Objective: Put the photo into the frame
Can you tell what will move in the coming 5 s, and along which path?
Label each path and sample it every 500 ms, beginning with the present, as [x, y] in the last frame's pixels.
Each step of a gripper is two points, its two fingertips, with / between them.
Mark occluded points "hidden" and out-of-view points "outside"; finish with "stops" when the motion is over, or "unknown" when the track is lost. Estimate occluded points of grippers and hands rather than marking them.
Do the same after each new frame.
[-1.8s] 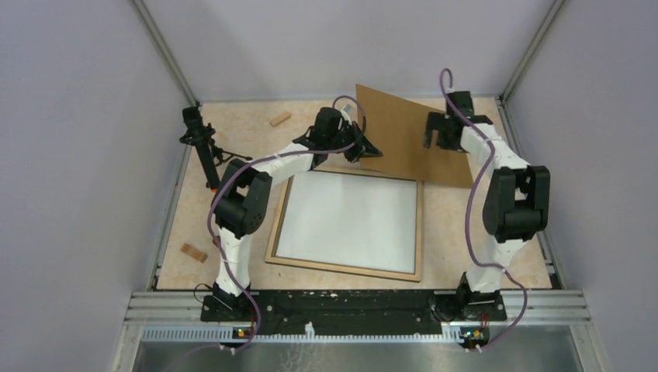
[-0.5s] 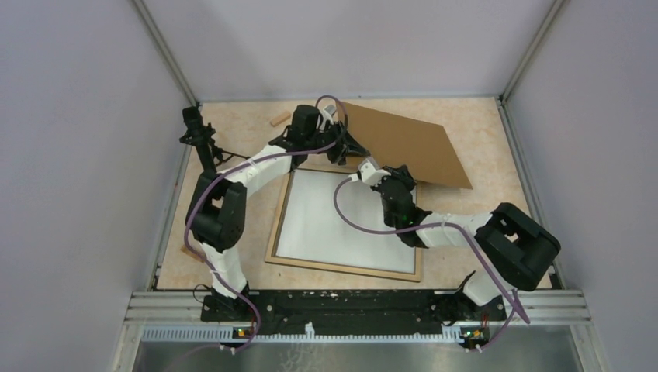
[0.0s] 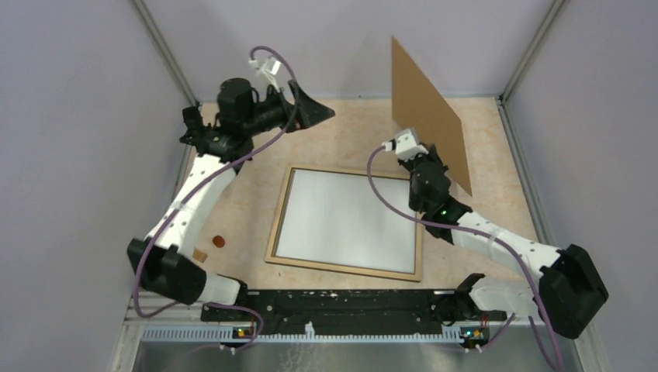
brown backing board: [427, 118] [392, 141] [363, 186] [364, 201] [364, 227] [363, 236] [360, 233] [349, 226] [345, 228] [342, 226] [340, 222]
robot's left gripper: [318, 116]/[334, 112] [278, 124]/[303, 127] [285, 155]/[308, 155] [273, 175]/[294, 166] [282, 168]/[298, 165] [314, 184]/[317, 182] [317, 186]/[317, 186] [302, 186]/[302, 186] [294, 193]/[294, 193] [288, 195]/[288, 195] [288, 190]/[288, 190]
robot's right gripper: [433, 144]/[433, 144] [416, 121]/[416, 121] [394, 143]/[394, 143] [388, 161]/[388, 161] [377, 184]/[377, 184] [373, 190]/[373, 190] [373, 188]/[373, 188] [395, 160]/[407, 173] [408, 185]/[423, 196] [407, 196]/[422, 208] [407, 198]/[421, 208]

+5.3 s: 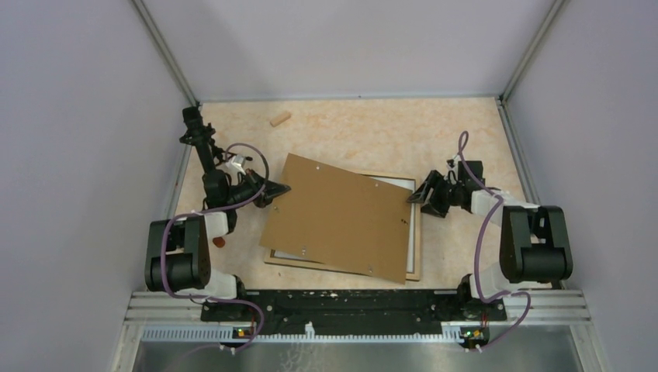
robot's left gripper: [290, 187]/[290, 187] [289, 182]/[289, 182] [286, 180]/[286, 180] [287, 180]/[287, 180] [286, 175]/[286, 175] [291, 179]/[291, 179] [285, 191]/[293, 184] [281, 203]/[302, 194] [268, 199]/[294, 194] [272, 198]/[297, 195] [306, 214]/[324, 206]

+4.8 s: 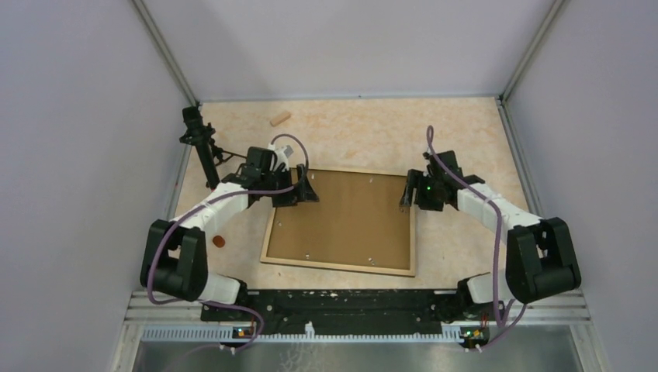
brown backing board: [342, 219] [342, 219] [342, 220] [342, 221] [341, 222] [341, 222] [343, 219] [357, 210] [357, 206] [351, 206] [350, 206]
wooden picture frame: [342, 219] [342, 219] [342, 220] [342, 221] [341, 222] [341, 222] [343, 219] [357, 210] [357, 206] [351, 206] [350, 206]
robot's left gripper: [298, 203]/[318, 199] [306, 217]/[324, 209] [307, 216]/[325, 208] [307, 218]/[324, 210] [303, 207]/[322, 202] [284, 210]/[307, 203] [258, 218]/[280, 204] [284, 228]/[305, 216] [308, 255]/[329, 249] [304, 183]/[330, 184] [292, 171]/[317, 167]
robot's right gripper: [401, 204]/[420, 207] [400, 211]/[416, 212] [406, 207]/[413, 208] [410, 209]/[415, 212] [398, 184]/[427, 189] [377, 179]/[405, 180] [396, 214]/[425, 219] [392, 182]/[418, 189] [365, 144]/[390, 144] [397, 187]/[426, 194] [399, 193]/[422, 206]

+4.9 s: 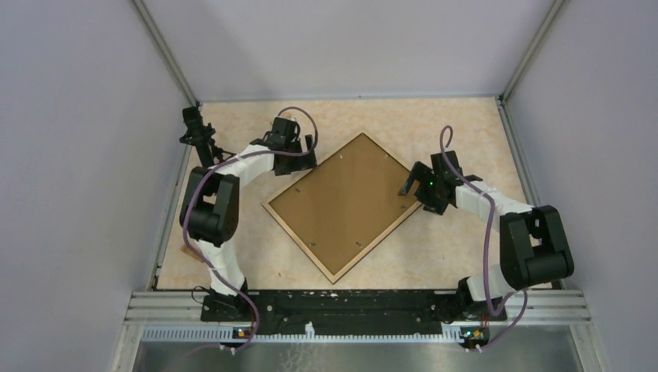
robot's left gripper: [292, 172]/[316, 166] [292, 193]/[316, 187] [292, 216]/[314, 208] [294, 216]/[316, 208] [294, 217]/[315, 209] [294, 218]/[315, 210] [297, 225]/[317, 216] stops
robot's right gripper: [400, 193]/[424, 207] [392, 176]/[415, 188] [395, 186]/[417, 195] [400, 186]/[419, 194] [404, 187]/[414, 191] [414, 188]/[415, 188] [385, 181]/[407, 185] [393, 195]/[418, 201] [401, 230]/[415, 239] [399, 230]/[414, 238] [403, 234]/[413, 238]

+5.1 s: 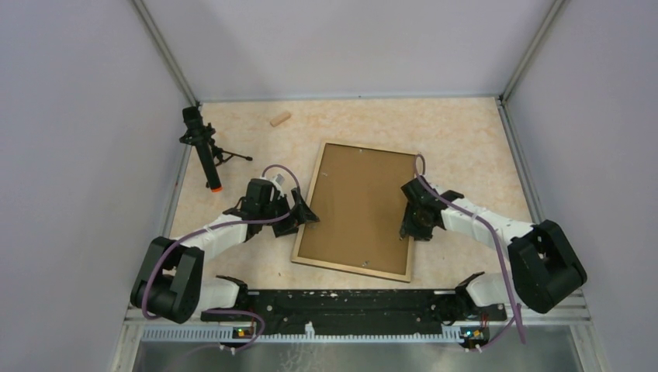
brown backing board: [360, 211] [360, 211] [359, 212] [350, 200] [344, 190] [344, 189] [344, 188] [343, 188] [339, 219] [344, 223] [347, 223]
wooden picture frame: [360, 211] [360, 211] [359, 212] [350, 200] [344, 190] [344, 189] [344, 188] [343, 188] [339, 219] [344, 223] [347, 223]
robot's left gripper: [299, 230]/[318, 220] [299, 230]/[318, 220] [297, 232]/[317, 222] [302, 234]/[322, 226] [327, 255]/[344, 249] [344, 234]/[359, 240] [330, 212]/[349, 218] [326, 213]/[345, 217] [319, 211]/[339, 214] [268, 208]/[292, 198] [272, 227]/[294, 216]
robot's right gripper: [403, 235]/[413, 238] [407, 237]/[413, 238] [397, 237]/[413, 237] [382, 210]/[408, 210] [363, 174]/[390, 170] [389, 196]/[418, 202] [389, 216]/[411, 225] [396, 217]/[405, 220] [411, 208]/[412, 208] [404, 204]/[425, 204] [406, 210]/[422, 210]

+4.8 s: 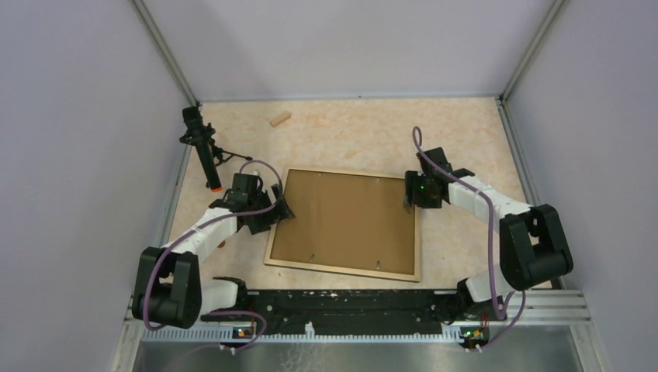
brown backing board: [347, 223] [347, 223] [347, 223] [354, 210] [357, 210] [355, 210] stops
wooden picture frame: [347, 223] [347, 223] [347, 223] [354, 210] [357, 210] [355, 210] stops
robot's left gripper: [271, 227]/[293, 215] [273, 227]/[294, 216] [273, 227]/[294, 216] [286, 232]/[306, 223] [299, 237]/[319, 233] [298, 177]/[321, 171] [291, 190]/[313, 183] [290, 191]/[311, 182] [289, 191]/[310, 182] [292, 196]/[311, 186] [306, 242]/[324, 235]
robot's right gripper: [406, 205]/[422, 206] [409, 209]/[419, 210] [412, 209]/[419, 210] [390, 180]/[413, 180] [379, 159]/[406, 157] [405, 212]/[430, 214] [406, 210]/[427, 215] [408, 209]/[427, 215] [420, 211]/[424, 212] [421, 203]/[421, 203] [406, 180]/[417, 181]

